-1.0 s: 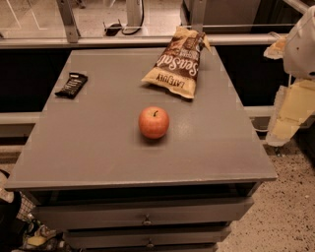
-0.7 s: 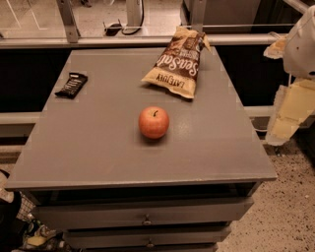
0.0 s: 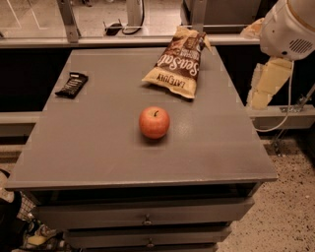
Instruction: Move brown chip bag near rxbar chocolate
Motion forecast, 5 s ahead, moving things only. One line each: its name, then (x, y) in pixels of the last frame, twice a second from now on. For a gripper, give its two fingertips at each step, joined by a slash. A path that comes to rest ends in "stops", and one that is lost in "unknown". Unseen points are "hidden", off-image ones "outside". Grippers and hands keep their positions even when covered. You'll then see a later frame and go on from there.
brown chip bag: (178, 63) (178, 63) (178, 63) (178, 63) (178, 63) (175, 64) (173, 65) (172, 65) (172, 65) (175, 60) (178, 50)
robot gripper with yellow fingers: (253, 111)/(242, 34) (231, 91)/(223, 22) (211, 84)/(206, 23) (201, 83)/(195, 26) (190, 85)/(184, 34) (186, 85)/(180, 42) (182, 85)/(177, 49) (180, 85)/(174, 55) (180, 84)/(175, 59) (183, 75)/(178, 56) (186, 64)/(181, 49)

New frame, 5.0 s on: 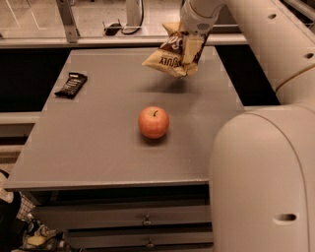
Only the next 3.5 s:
brown chip bag: (178, 50) (168, 37) (152, 30) (131, 32) (110, 35) (96, 44) (93, 48) (92, 48)
robot gripper with yellow fingers: (186, 64)/(181, 49) (177, 52)/(172, 36) (163, 45)/(157, 29) (142, 49)/(136, 32) (122, 53)/(116, 36) (111, 62)/(104, 44) (108, 65)/(101, 48) (107, 65)/(100, 48)

